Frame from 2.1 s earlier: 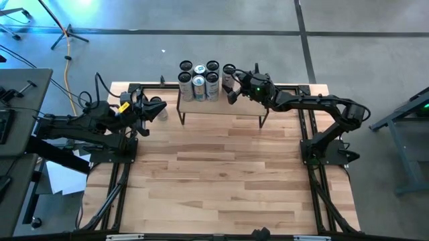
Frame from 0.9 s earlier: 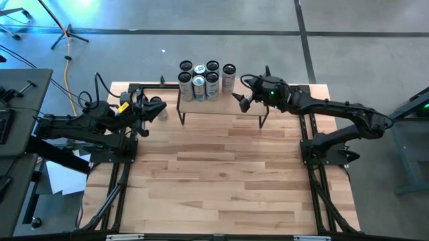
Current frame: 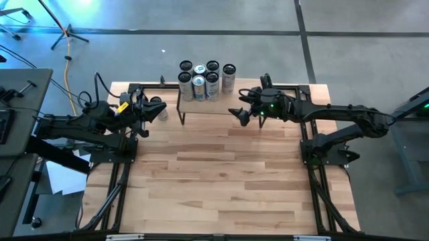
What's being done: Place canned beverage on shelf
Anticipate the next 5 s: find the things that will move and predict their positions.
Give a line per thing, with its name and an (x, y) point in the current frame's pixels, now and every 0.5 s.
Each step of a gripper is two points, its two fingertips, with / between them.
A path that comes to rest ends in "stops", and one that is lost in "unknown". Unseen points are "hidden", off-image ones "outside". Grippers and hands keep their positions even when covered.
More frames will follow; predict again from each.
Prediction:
robot's left gripper: (166, 104)/(166, 104) (166, 104)/(166, 104) (166, 103)/(166, 103) (166, 102)/(166, 102) (166, 102)/(166, 102) (166, 102)/(166, 102) (166, 102)/(166, 102) (166, 102)/(166, 102) (167, 103)/(167, 103) (167, 103)/(167, 103) (155, 91)/(155, 91)
robot's right gripper: (229, 109)/(238, 99) (232, 104)/(239, 97) (231, 96)/(232, 96) (234, 86)/(234, 86) (233, 82)/(233, 82) (234, 80)/(234, 80) (232, 79)/(232, 79) (230, 81)/(230, 81) (241, 88)/(241, 88) (240, 100)/(240, 100) (240, 105)/(240, 105)

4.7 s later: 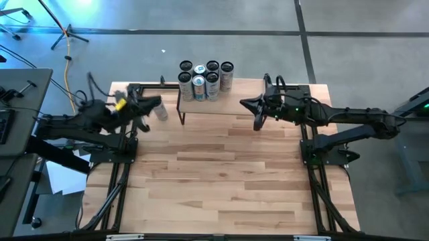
robot's left gripper: (163, 99)/(163, 99) (155, 96)/(157, 98) (151, 99)/(158, 104) (152, 100)/(160, 106) (153, 101)/(160, 107) (155, 105)/(164, 115) (153, 107)/(165, 116) (148, 108)/(162, 113) (148, 102)/(163, 107) stops

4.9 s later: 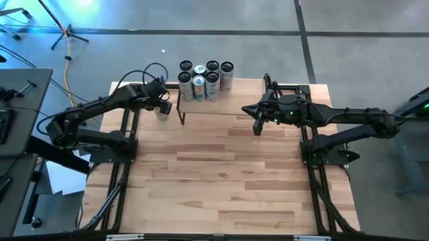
slim silver can with black top: (160, 108) (156, 101) (152, 101) (163, 110) (198, 110) (213, 106) (210, 105) (208, 104) (205, 107) (203, 109) (211, 108)
robot's left gripper: (150, 102)/(164, 106) (153, 101)/(159, 102) (135, 90)/(142, 93) (148, 104)/(150, 110) (188, 100)/(192, 107) (221, 93)/(225, 100) (222, 89)/(227, 96) (204, 91)/(209, 100) (190, 102)/(194, 110) (189, 101)/(192, 109) (195, 102)/(199, 110)
robot's right gripper: (242, 108)/(242, 108) (242, 107)/(242, 107) (240, 105)/(240, 105) (241, 113)/(241, 113) (248, 97)/(248, 97) (269, 83)/(269, 83) (264, 87)/(264, 87) (264, 87)/(264, 87) (263, 87)/(263, 87) (262, 88)/(262, 88) (259, 93)/(259, 93)

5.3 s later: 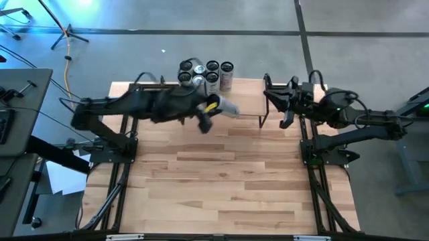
slim silver can with black top: (223, 106) (235, 98) (231, 91) (228, 93) (229, 95) (231, 94) (228, 95) (226, 96) stops
robot's left gripper: (211, 99)/(216, 107) (226, 89)/(232, 96) (223, 85)/(228, 90) (222, 84)/(226, 91) (224, 87)/(229, 94) (224, 85)/(230, 93) (222, 85)/(228, 95) (222, 84)/(228, 95) (222, 86)/(228, 96) (222, 80)/(230, 95) (216, 74)/(226, 90)
robot's right gripper: (264, 91)/(264, 91) (273, 90)/(273, 90) (268, 95)/(268, 95) (265, 97)/(265, 97) stops

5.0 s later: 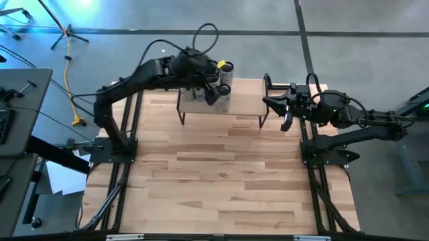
slim silver can with black top: (223, 98) (223, 98) (223, 98) (223, 98) (223, 98) (223, 98) (225, 92) (225, 89) stops
robot's left gripper: (216, 74)/(226, 90) (198, 92)/(207, 111) (187, 107)/(190, 124) (181, 104)/(182, 121) (181, 104)/(182, 122) (184, 105)/(186, 122) stops
robot's right gripper: (263, 99)/(263, 99) (243, 109)/(243, 109) (228, 119)/(228, 119) (218, 124)/(218, 124) (220, 113)/(220, 113) (222, 105)/(222, 105) (224, 99)/(224, 99) (225, 95)/(225, 95) (226, 93)/(226, 93) (224, 97)/(224, 97) (237, 109)/(237, 109)

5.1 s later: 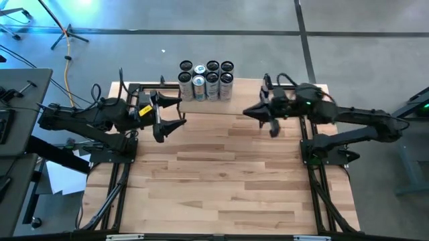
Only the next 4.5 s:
robot's left gripper: (182, 100)/(185, 119) (184, 109)/(184, 124) (177, 116)/(177, 116) (176, 116)/(176, 116) (176, 111)/(176, 111) (176, 104)/(176, 105) (177, 108)/(177, 108) (174, 118)/(174, 118) (169, 121)/(169, 121) (166, 120)/(166, 120)
robot's right gripper: (242, 111)/(242, 111) (247, 116)/(247, 116) (247, 117)/(247, 117) (248, 117)/(248, 117) (255, 115)/(255, 115) (278, 112)/(278, 112) (278, 114)/(278, 114) (274, 110)/(274, 110) (274, 115)/(274, 115) (277, 114)/(277, 114)

